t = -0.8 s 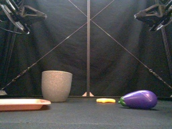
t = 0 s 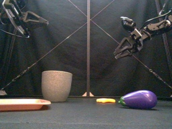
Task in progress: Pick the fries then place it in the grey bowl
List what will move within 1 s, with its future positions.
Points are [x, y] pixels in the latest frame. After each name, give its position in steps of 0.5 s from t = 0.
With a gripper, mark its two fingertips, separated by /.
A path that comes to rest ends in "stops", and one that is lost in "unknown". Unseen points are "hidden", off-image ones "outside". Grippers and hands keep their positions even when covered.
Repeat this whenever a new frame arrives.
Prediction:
right gripper: [116, 58]/[114, 53] [108, 66]/[105, 61] [120, 83]/[114, 82]

